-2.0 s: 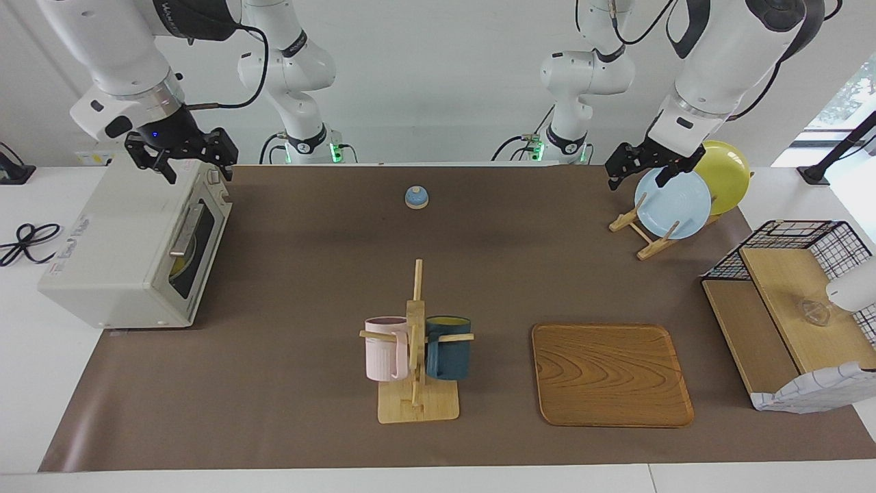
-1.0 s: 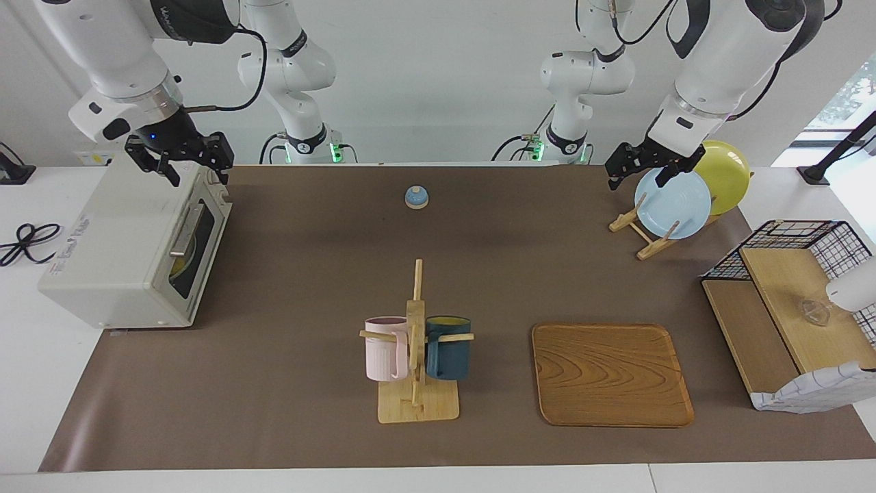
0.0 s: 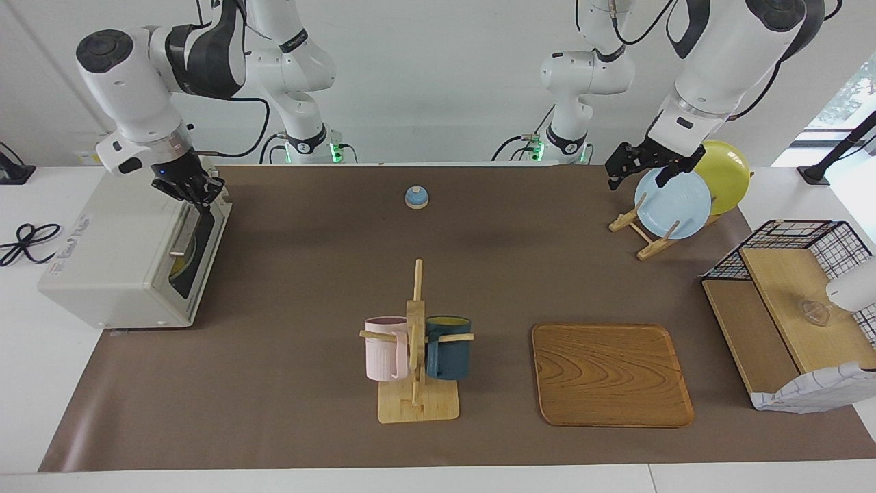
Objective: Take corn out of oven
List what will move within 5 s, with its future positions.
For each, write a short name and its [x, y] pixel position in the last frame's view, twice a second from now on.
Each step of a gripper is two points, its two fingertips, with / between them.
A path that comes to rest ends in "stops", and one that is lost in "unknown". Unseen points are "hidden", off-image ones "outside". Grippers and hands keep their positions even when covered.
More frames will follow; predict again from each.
toaster oven door: [193, 251] [193, 251] [193, 251] [206, 249] [218, 252] [231, 258] [235, 264] [237, 267] stops
robot's right gripper: [204, 211]/[204, 211] [191, 220]/[191, 220] [190, 223]/[191, 223] [222, 234]/[222, 234] [240, 243]/[241, 243] [266, 261]/[266, 261] [272, 267]/[272, 267] [277, 274]/[277, 274] [278, 276]/[279, 276] [299, 275]/[300, 275] [287, 262]/[294, 262]

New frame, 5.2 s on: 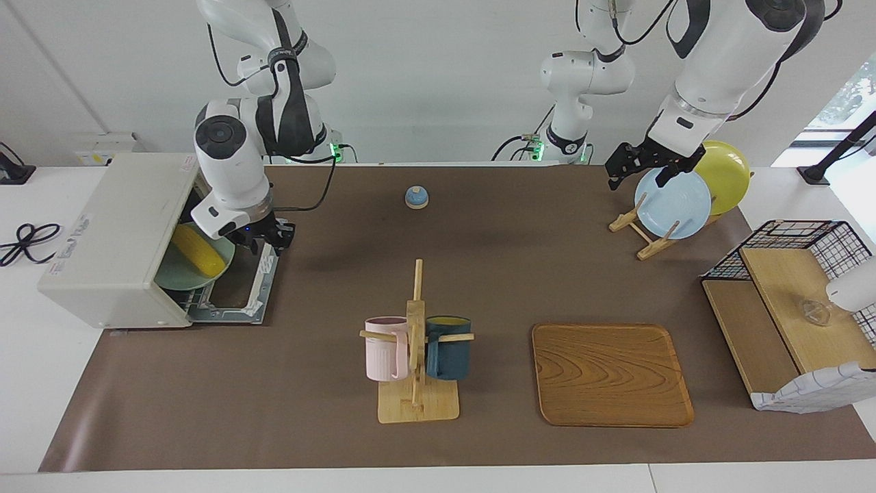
pale green plate: [193, 255] [193, 255] [193, 255] [193, 255] [193, 255] [224, 261] [293, 250] [371, 249] [414, 252] [423, 254] [423, 256]
yellow corn cob: [194, 248] [194, 248] [194, 248] [194, 248] [199, 249] [227, 253] [284, 251] [364, 249] [410, 251] [418, 253] [426, 252]
robot's right gripper: [259, 253]/[277, 253] [225, 248]/[248, 249] [229, 248]/[249, 248] [229, 251]/[248, 251] [233, 250]/[236, 250] [257, 247]/[258, 247] [331, 235]/[332, 235] [416, 245]/[417, 245] [454, 246]/[455, 246] [456, 251]/[462, 251] [427, 263]/[456, 263]

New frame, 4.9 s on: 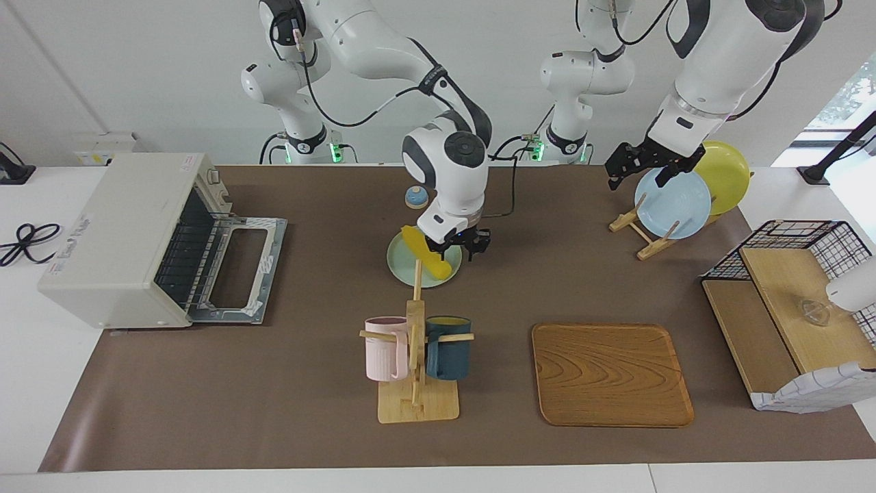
toaster oven door: [238, 270] [238, 270] [238, 270] [238, 270] [238, 270] [238, 269] [220, 260] [194, 251] stops
yellow corn cob: [426, 252] [426, 252] [426, 252] [426, 252] [426, 252] [426, 252] [427, 253] [428, 255] [500, 275] [574, 314] [605, 356]
robot's left gripper: [616, 186]/[660, 182] [617, 187]/[660, 182] [589, 197]/[627, 184] [516, 217]/[545, 198] [446, 255]/[467, 232] [426, 271]/[446, 246] [416, 266]/[436, 244] [422, 266]/[434, 254] [489, 285]/[507, 278] [567, 322]/[587, 318] [602, 371]/[622, 367]
robot's right gripper: [445, 258]/[469, 258] [351, 270]/[380, 271] [313, 280]/[314, 280] [295, 283]/[295, 283] [284, 280]/[284, 280] [276, 275]/[276, 275] [250, 250]/[250, 250] [187, 228]/[187, 228] [187, 199]/[188, 198] [193, 181]/[208, 180] [178, 182]/[230, 181]

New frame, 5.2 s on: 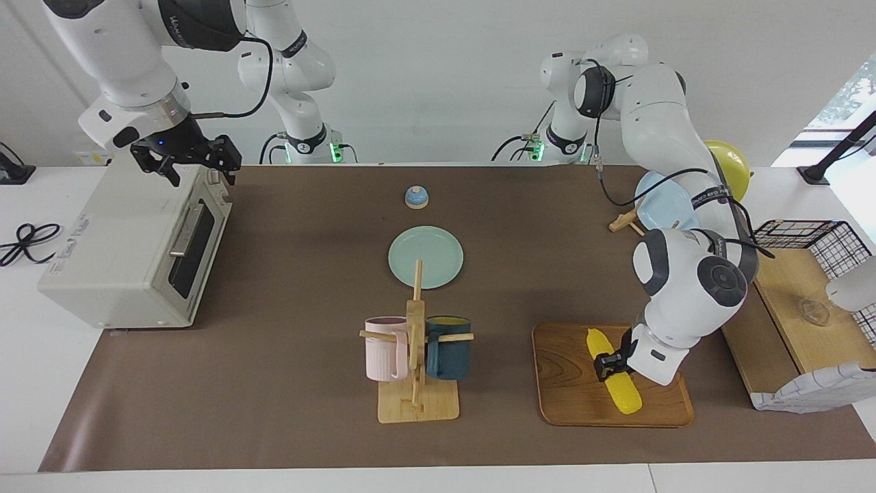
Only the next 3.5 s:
yellow corn cob: [613, 370] [612, 378] [603, 383] stops
robot's left gripper: [604, 378]/[624, 373] [602, 386]/[623, 383] [595, 385]/[635, 379] [622, 337]/[664, 331] [637, 239]/[681, 233] [629, 190]/[670, 183] stops
robot's right gripper: [178, 182]/[230, 181] [180, 176]/[231, 175] [177, 175]/[228, 174] [176, 175]/[227, 174] [160, 178]/[209, 180] stops

